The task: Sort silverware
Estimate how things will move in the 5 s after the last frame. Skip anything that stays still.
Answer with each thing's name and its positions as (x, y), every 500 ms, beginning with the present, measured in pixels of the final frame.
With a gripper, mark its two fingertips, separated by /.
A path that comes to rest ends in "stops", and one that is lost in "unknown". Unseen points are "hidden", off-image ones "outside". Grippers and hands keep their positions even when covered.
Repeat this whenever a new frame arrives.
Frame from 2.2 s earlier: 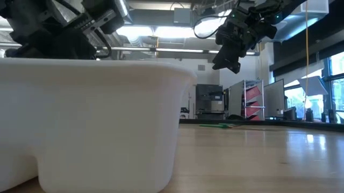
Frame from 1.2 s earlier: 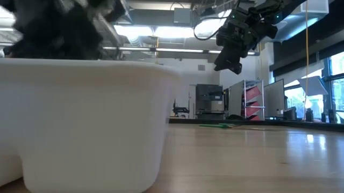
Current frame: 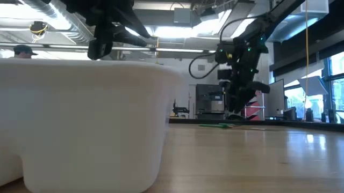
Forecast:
green-handled gold knife: (238, 126) (237, 126) (235, 126) (234, 125) (233, 125) (234, 125) (239, 112) (230, 87) (176, 57) (82, 17) (54, 23)
left gripper: (146, 45)/(150, 37) (150, 53)/(155, 45) (151, 53)/(155, 45) (151, 53)/(155, 45) (151, 53)/(155, 45) (151, 53)/(155, 45) (152, 55)/(156, 49) (138, 60)/(142, 54) (103, 61)/(107, 56) (90, 58)/(94, 54) (89, 58)/(93, 54)
right gripper: (236, 113)/(230, 111) (238, 126)/(229, 123) (234, 124)/(226, 122) (233, 124)/(227, 122) (233, 126)/(229, 124) (235, 127)/(232, 125) (235, 115)/(232, 113) (221, 90)/(218, 88) (164, 59)/(161, 55) (86, 23)/(82, 17) (27, 23)/(21, 19)

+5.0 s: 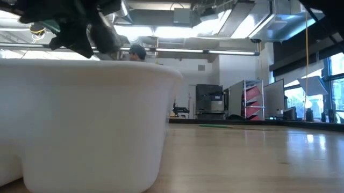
left gripper: (89, 58)/(93, 54) (89, 58)/(93, 54) (89, 58)/(93, 54) (89, 58)/(93, 54) (89, 58)/(93, 54) (88, 59)/(92, 55) (85, 61)/(89, 57) (114, 45)/(117, 40) (153, 42)/(156, 36) (193, 50)/(197, 44) (224, 64)/(228, 59)
right gripper: (27, 23)/(21, 19) (21, 88)/(16, 85) (25, 97)/(19, 93) (28, 102)/(20, 97) (25, 96)/(13, 90) (36, 64)/(25, 57) (78, 10)/(73, 3) outside outside outside (276, 30)/(272, 24)

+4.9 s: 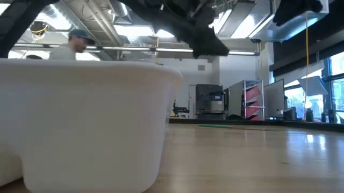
green-handled gold knife: (231, 128) (231, 128) (231, 128) (231, 128) (231, 128) (231, 128) (230, 127) (228, 127) (227, 127) (226, 128) (224, 127)
left gripper: (225, 56)/(229, 51) (223, 95)/(226, 92) (218, 97)/(221, 94) (166, 70)/(171, 69) (161, 62)/(165, 61) (155, 53)/(159, 52) (144, 33)/(148, 32) outside outside (98, 13)/(102, 9) (98, 12)/(101, 7)
right gripper: (277, 26)/(273, 20) (270, 48)/(266, 40) (266, 70)/(260, 66) (236, 102)/(230, 98) (234, 114)/(227, 111) (231, 125)/(224, 123) (227, 127)/(223, 126) (225, 127)/(220, 126) (225, 127)/(219, 126) (227, 127)/(219, 127) (234, 128)/(229, 127)

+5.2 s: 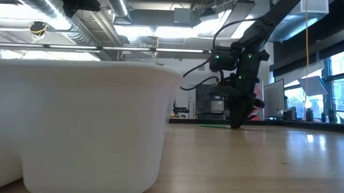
left gripper: (97, 11)/(101, 7) (97, 11)/(101, 7) (97, 12)/(101, 7) (98, 13)/(101, 8) (98, 13)/(101, 9) (129, 17)/(133, 11) (161, 29)/(164, 22) (191, 47)/(194, 40) (197, 79)/(201, 75) (202, 112)/(207, 109) (204, 129)/(210, 127)
right gripper: (237, 128)/(232, 128) (230, 123)/(225, 122) (227, 127)/(222, 127) (223, 129)/(218, 128) (218, 129)/(213, 128) (215, 130)/(209, 129) (216, 119)/(209, 116) (222, 74)/(217, 70) (230, 57)/(225, 52) (238, 40)/(234, 34) (241, 33)/(238, 27)

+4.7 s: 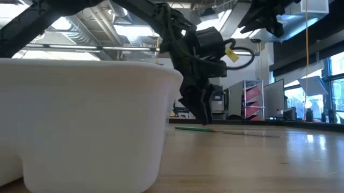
green-handled gold knife: (224, 131) (224, 131) (225, 131) (239, 132) (239, 132) (239, 132) (239, 132) (238, 132) (238, 132) stops
left gripper: (205, 125)/(210, 123) (204, 132)/(210, 130) (207, 132)/(211, 130) (225, 113)/(228, 112) (224, 122)/(228, 120) (224, 131)/(229, 129) stops
right gripper: (241, 33)/(238, 27) (241, 33)/(238, 27) (241, 33)/(238, 27) (244, 27)/(241, 20) (246, 23)/(243, 17) (248, 19)/(246, 13) (257, 9)/(256, 3) (272, 16)/(273, 10) (275, 45)/(274, 38) (276, 54)/(274, 47) (276, 54)/(275, 47)

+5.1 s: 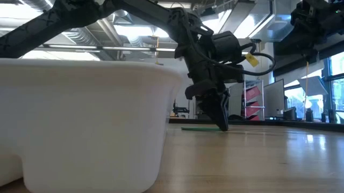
green-handled gold knife: (236, 130) (239, 112) (235, 103) (231, 102) (219, 105) (211, 95) (185, 62) (164, 46) hidden hidden hidden
left gripper: (224, 131)/(227, 130) (227, 113)/(232, 112) (216, 104)/(221, 103) (206, 101)/(213, 100) (190, 99)/(197, 99) (180, 90)/(189, 89) (160, 61)/(168, 60) (105, 53)/(115, 51) (20, 69)/(30, 68) (8, 95)/(24, 93) (10, 101)/(42, 100)

